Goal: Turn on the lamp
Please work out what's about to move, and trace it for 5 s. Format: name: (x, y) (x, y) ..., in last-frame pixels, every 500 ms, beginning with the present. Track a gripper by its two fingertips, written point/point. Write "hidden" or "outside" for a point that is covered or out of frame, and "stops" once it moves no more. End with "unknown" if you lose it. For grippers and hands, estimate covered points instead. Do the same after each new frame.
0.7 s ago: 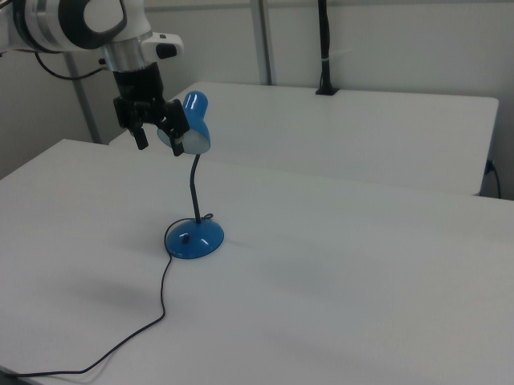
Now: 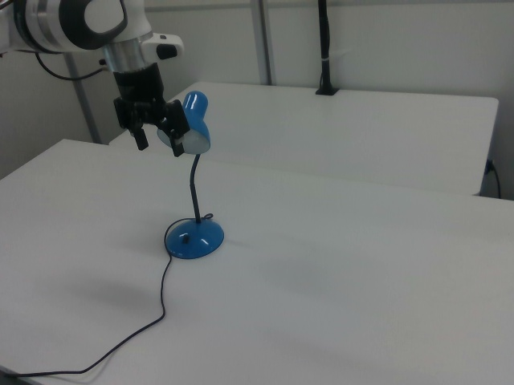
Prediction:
gripper: (179, 154)/(147, 149) (172, 158)/(154, 155) (163, 160)/(163, 160) (159, 173)/(159, 173) (150, 208)/(150, 208) (158, 227)/(158, 227) (172, 231)/(172, 231) (176, 229)/(175, 229) (181, 231)/(181, 231) (182, 235)/(182, 235) (184, 236)/(184, 236)

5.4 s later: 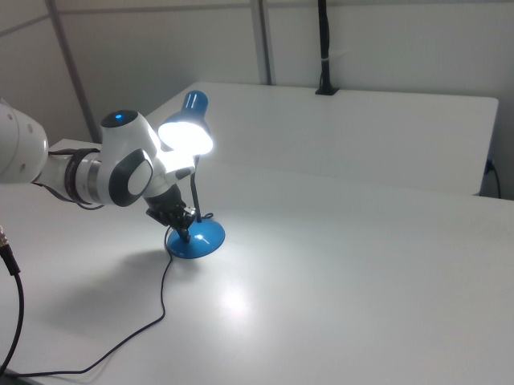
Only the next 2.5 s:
gripper: (186, 236)/(186, 236) (188, 236)/(187, 236) (165, 233)/(165, 233) (147, 198)/(147, 198) (161, 162)/(139, 160) (170, 150)/(138, 145)

